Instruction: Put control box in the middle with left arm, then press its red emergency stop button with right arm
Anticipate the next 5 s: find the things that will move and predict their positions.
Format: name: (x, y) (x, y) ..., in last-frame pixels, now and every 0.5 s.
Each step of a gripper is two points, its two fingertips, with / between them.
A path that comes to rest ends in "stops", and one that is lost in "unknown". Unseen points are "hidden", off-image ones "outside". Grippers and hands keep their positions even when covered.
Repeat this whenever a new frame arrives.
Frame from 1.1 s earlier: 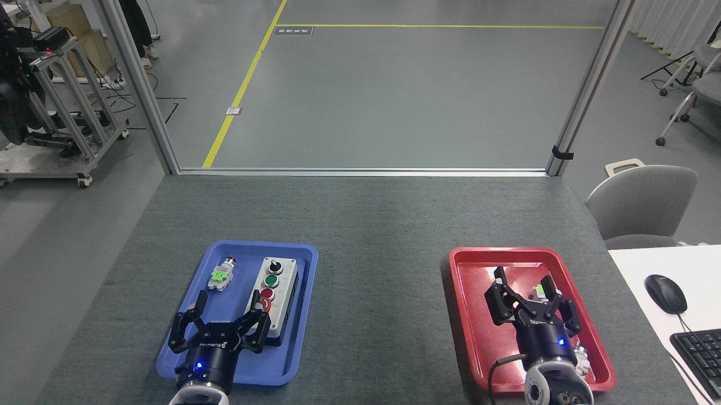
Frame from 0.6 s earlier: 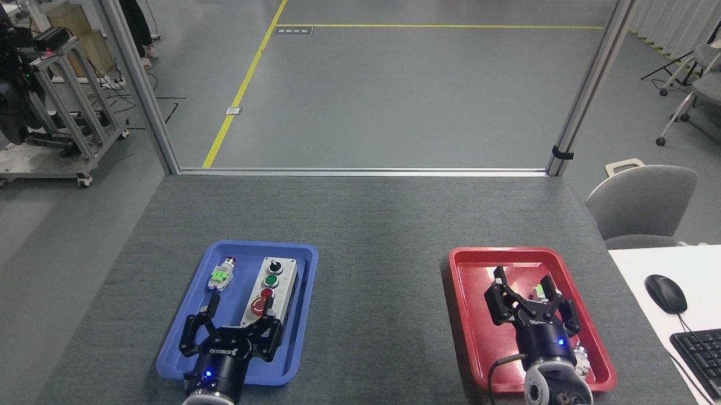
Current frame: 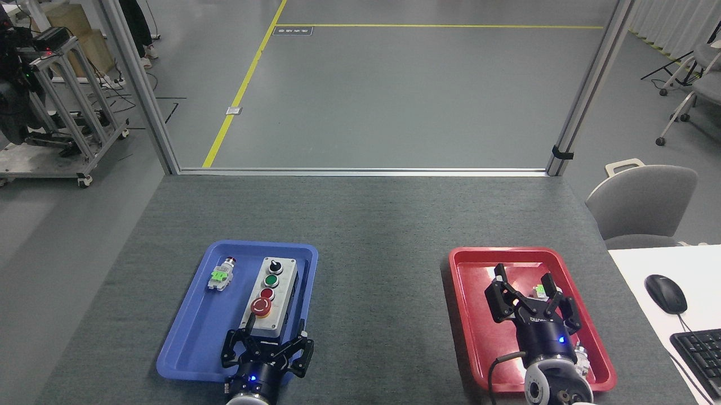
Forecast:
grey control box with buttons: (270, 298) (270, 298) (270, 298) (270, 296) (271, 283) (313, 267) (373, 286) (399, 314) stops
robot's left gripper: (252, 314)/(297, 318) (243, 310)/(287, 313) (240, 306)/(283, 310) (246, 304)/(277, 307) (265, 296)/(265, 296) (308, 271)/(308, 271) (381, 299)/(381, 299) (371, 311)/(411, 330) (292, 329)/(336, 350) (217, 278)/(266, 284) (191, 261)/(237, 259)
robot's right gripper: (542, 273)/(498, 266) (543, 273)/(499, 265) (543, 272)/(500, 265) (543, 273)/(499, 266) (544, 273)/(500, 265) (544, 272)/(500, 265) (544, 273)/(500, 265) (543, 270)/(499, 263) (545, 268)/(501, 260) (470, 237)/(470, 237) (359, 292)/(359, 292)

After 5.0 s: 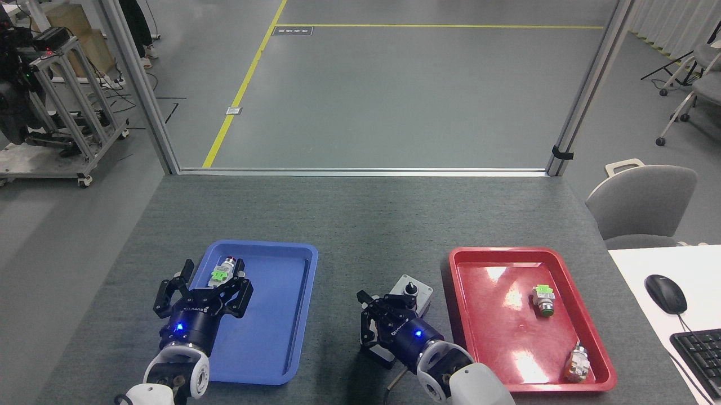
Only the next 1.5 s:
robot's left gripper: (190, 261)/(236, 259) (187, 252)/(234, 249) (188, 246)/(234, 243) (196, 247)/(241, 246)
robot's right gripper: (358, 294)/(358, 294) (363, 304)/(363, 304) (369, 309)/(368, 309) (438, 251)/(400, 258)

